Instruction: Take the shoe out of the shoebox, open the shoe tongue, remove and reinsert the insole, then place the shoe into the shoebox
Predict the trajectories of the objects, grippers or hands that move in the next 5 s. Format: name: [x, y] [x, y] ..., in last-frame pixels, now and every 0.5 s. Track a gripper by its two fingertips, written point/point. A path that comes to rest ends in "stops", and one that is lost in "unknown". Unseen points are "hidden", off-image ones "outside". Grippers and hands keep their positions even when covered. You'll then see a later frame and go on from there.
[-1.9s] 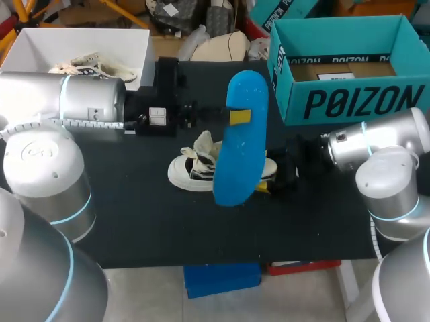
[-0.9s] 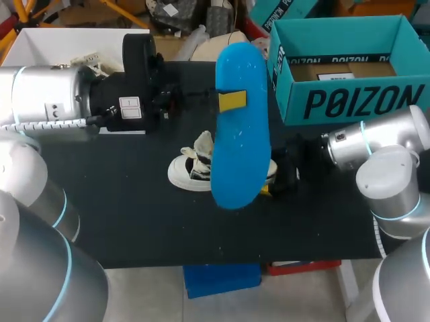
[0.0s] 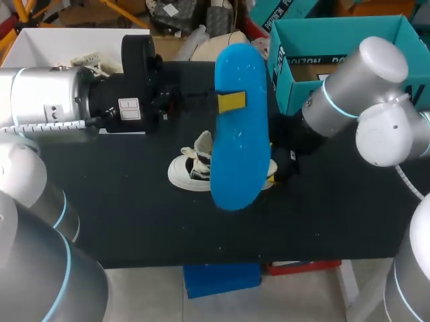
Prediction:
robot's right gripper: [269, 181]/[269, 154] [271, 187]/[271, 159] [268, 185]/[266, 157] [262, 182]/[261, 154] [264, 179]/[264, 151] [265, 178]/[263, 149] [267, 180]/[265, 151] [270, 183]/[268, 156] [266, 172]/[263, 144] [251, 165]/[248, 138] [236, 162]/[234, 140]

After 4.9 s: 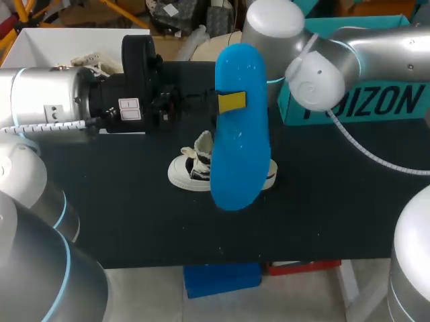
black and white sneaker: [222, 166] [222, 166] [223, 166] [228, 158] [244, 131] [242, 132] [238, 140] [236, 145] hidden hidden hidden
robot's right gripper: [239, 164]/[237, 140] [232, 158]/[231, 148] [231, 155]/[231, 154] [236, 149]/[236, 148] [256, 115]/[257, 115] [248, 122]/[249, 122] [244, 129]/[245, 129] [244, 138]/[245, 138] [242, 135]/[266, 139] [248, 115]/[272, 127] [254, 116]/[275, 132]

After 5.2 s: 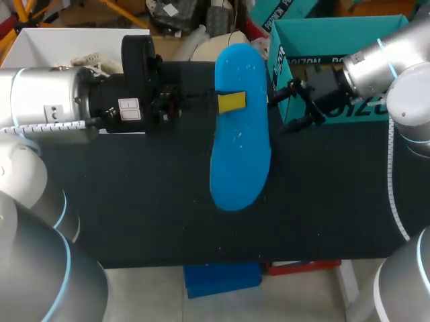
blue and white insole: [240, 127] [240, 127] [240, 127] [240, 127] [240, 131] [244, 132] [255, 138] [249, 163] [234, 183] [229, 197] [228, 189]
robot's left gripper: [244, 96]/[244, 98] [244, 96]/[244, 98] [244, 96]/[244, 98] [244, 96]/[244, 98] [245, 114]/[245, 118] [249, 129]/[249, 133] [254, 129]/[254, 134] [254, 180]/[253, 184] [235, 210]/[235, 213] [236, 220]/[236, 222] [227, 229]/[227, 230]
robot's right gripper: [259, 111]/[276, 130] [267, 102]/[272, 124] [270, 102]/[272, 126] [268, 106]/[268, 131] stops

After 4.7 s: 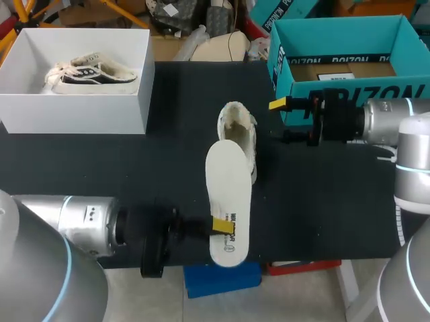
blue and white insole: [228, 202] [228, 181] [228, 158] [231, 145] stops
robot's left gripper: [233, 228]/[233, 230] [229, 220]/[229, 222] [232, 181]/[232, 183] [234, 166]/[234, 168] [235, 165]/[234, 167] [235, 165]/[234, 167] [235, 165]/[234, 167] [234, 165]/[234, 167] [225, 153]/[221, 161] [225, 134]/[205, 148] [234, 140]/[203, 143]
robot's right gripper: [268, 108]/[268, 133] [268, 108]/[268, 133] [268, 108]/[268, 133] [268, 108]/[268, 133] [260, 114]/[260, 138] [243, 127]/[244, 139] [236, 126]/[237, 134] [233, 129]/[233, 130] stops

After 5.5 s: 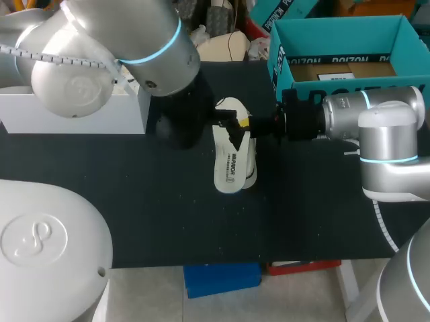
robot's left gripper: [237, 147]/[199, 144] [250, 152]/[208, 155] [254, 152]/[213, 150] [253, 126]/[214, 124] [243, 102]/[206, 101] [248, 105]/[210, 105] [244, 132]/[204, 133] [245, 151]/[204, 154] [229, 153]/[191, 161] [220, 153]/[186, 165] [212, 148]/[182, 164]

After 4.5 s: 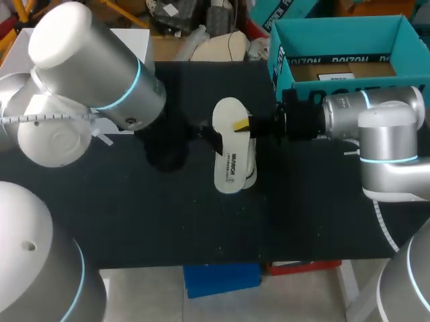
blue and white insole: [231, 144] [231, 144] [231, 144] [231, 144] [231, 144] [231, 144] [230, 145] [225, 148] [217, 170] [212, 179] [208, 191]
robot's left gripper: [220, 153]/[186, 165] [212, 148]/[182, 164] [205, 147]/[184, 168] [197, 146]/[189, 171] [206, 143]/[208, 164] [228, 139]/[229, 150] [238, 143]/[238, 145] [232, 147]/[232, 148] [222, 177]/[222, 179] [220, 176]/[219, 178] [216, 190]/[215, 193]
robot's right gripper: [233, 129]/[233, 130] [233, 129]/[233, 130] [233, 129]/[233, 130] [233, 129]/[233, 130] [233, 129]/[233, 130] [233, 129]/[233, 130] [233, 129]/[233, 130] [241, 127]/[246, 140] [263, 132]/[279, 152] [266, 136]/[286, 154] [273, 147]/[294, 158]

